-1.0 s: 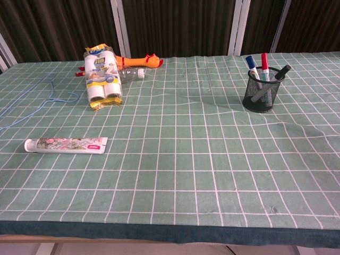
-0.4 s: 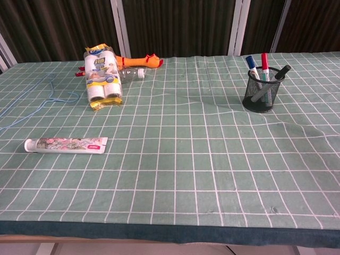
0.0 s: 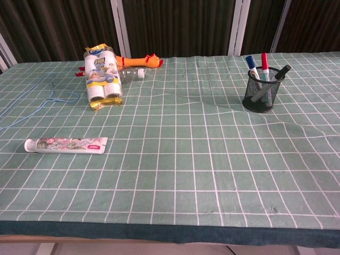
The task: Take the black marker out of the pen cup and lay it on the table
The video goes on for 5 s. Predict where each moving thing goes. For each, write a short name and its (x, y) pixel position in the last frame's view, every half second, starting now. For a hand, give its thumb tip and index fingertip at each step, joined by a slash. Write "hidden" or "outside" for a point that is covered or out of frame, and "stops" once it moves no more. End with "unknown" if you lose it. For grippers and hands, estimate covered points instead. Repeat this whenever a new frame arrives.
black-capped white marker: (271, 83) (271, 83) (271, 83) (271, 83) (271, 83) (271, 83) (271, 83) (271, 83) (270, 83) (269, 82) (268, 50)
five-fingered robot hand: outside (325, 78)/(314, 45) (302, 64)/(296, 48) (291, 67)/(290, 56) (286, 71)/(286, 62) (283, 74)/(283, 65) (284, 71)/(283, 66) (285, 72)/(285, 67) (286, 72)/(285, 67) (285, 69)/(285, 66) (282, 31)/(280, 25)

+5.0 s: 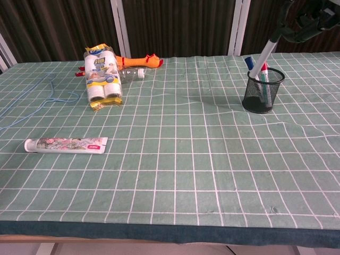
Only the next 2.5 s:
black-capped white marker: (268, 50) (233, 67) (238, 113) (252, 148) (256, 153) (252, 150)
five-fingered robot hand: (282, 31)/(280, 25) (257, 43)/(252, 38) (265, 89)/(258, 82) (284, 122)/(268, 104) (331, 120)/(305, 58) outside

